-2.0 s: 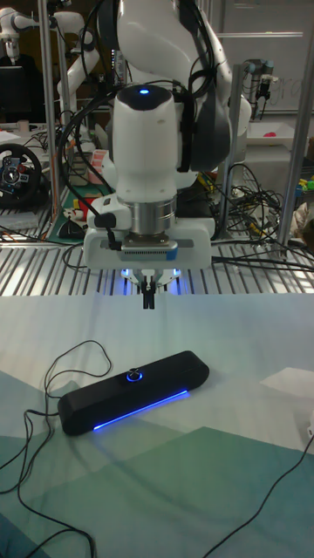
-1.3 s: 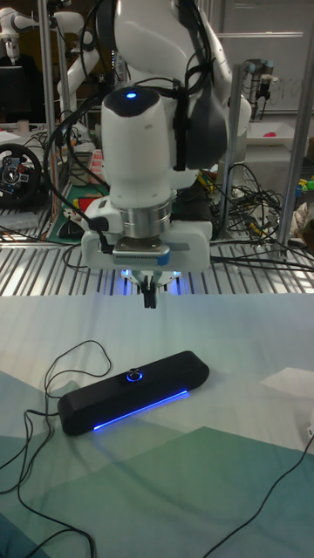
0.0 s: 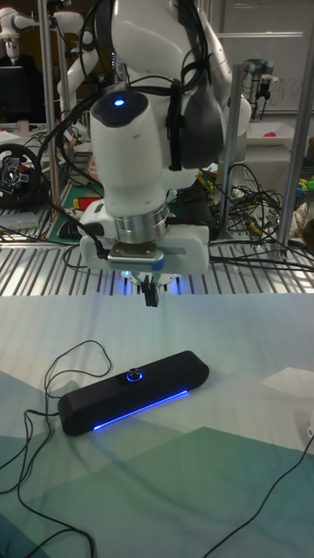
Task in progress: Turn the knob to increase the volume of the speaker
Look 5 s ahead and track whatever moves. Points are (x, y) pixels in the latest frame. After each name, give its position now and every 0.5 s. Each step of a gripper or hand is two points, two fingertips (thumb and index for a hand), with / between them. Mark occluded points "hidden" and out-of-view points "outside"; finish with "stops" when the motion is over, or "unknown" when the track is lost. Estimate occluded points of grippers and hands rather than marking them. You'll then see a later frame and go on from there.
robot gripper: (149, 306)/(155, 306) (148, 306)/(154, 307) (148, 306)/(154, 308) (147, 307)/(153, 308) (144, 322)/(150, 324) (142, 335)/(148, 336) (144, 350)/(150, 351) (147, 365)/(153, 366) (148, 372)/(153, 373) (146, 373)/(151, 375) (137, 370)/(143, 371)

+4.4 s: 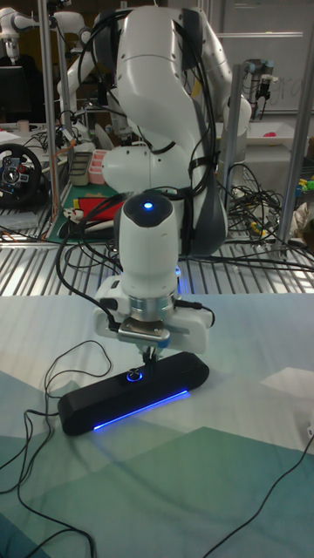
black speaker with volume knob: (133, 393) (135, 394) (136, 395) (137, 398) (135, 403) (132, 407) stops
robot gripper: (148, 374)/(153, 376) (139, 371)/(145, 372) (131, 367)/(136, 368) (126, 365)/(131, 367) (126, 366)/(132, 367) (127, 366)/(132, 368) (129, 372)/(135, 374) (125, 375)/(140, 378) (120, 377)/(146, 382) (115, 379)/(151, 386) (112, 384)/(153, 388)
human hand: outside outside outside (209, 392)/(188, 361) (214, 404)/(191, 368) (220, 416)/(195, 376) outside outside outside outside outside

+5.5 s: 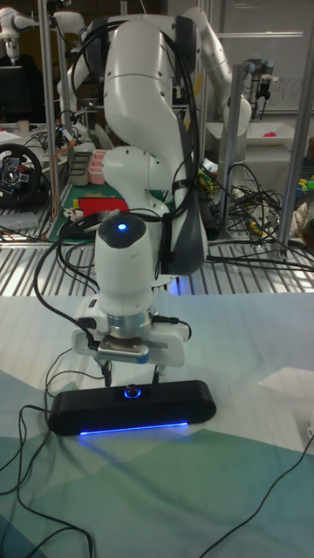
robot gripper: (108, 388)/(155, 391) (108, 389)/(156, 389) (110, 390)/(154, 389) (113, 390)/(151, 390) (115, 391)/(149, 391) (118, 392)/(146, 391) (121, 392)/(144, 392) (123, 393)/(142, 393) (126, 394)/(139, 393) stops

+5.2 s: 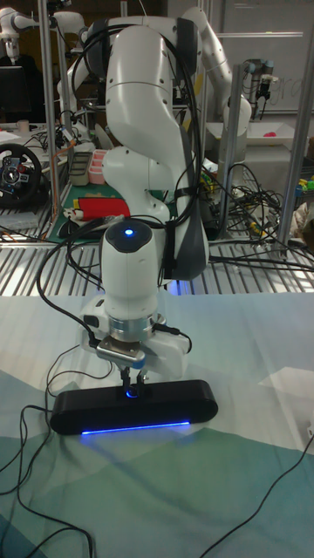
robot gripper: (127, 391)/(139, 395) (127, 390)/(138, 396) (128, 389)/(137, 396) (129, 389)/(136, 397) (130, 388)/(135, 397) (130, 388)/(134, 398) (131, 385)/(134, 397) (132, 382)/(135, 397) (132, 379)/(135, 397) (133, 376)/(135, 397) (133, 372)/(135, 397)

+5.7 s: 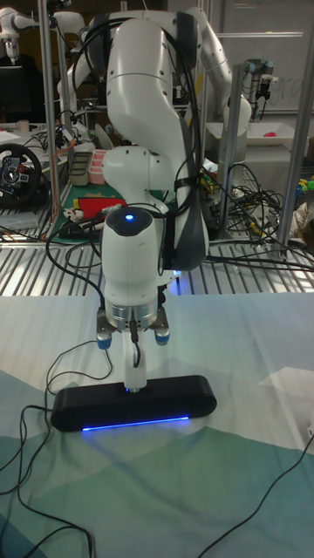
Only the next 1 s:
robot gripper: (134, 368)/(135, 396) (130, 365)/(138, 393) (126, 362)/(143, 389)

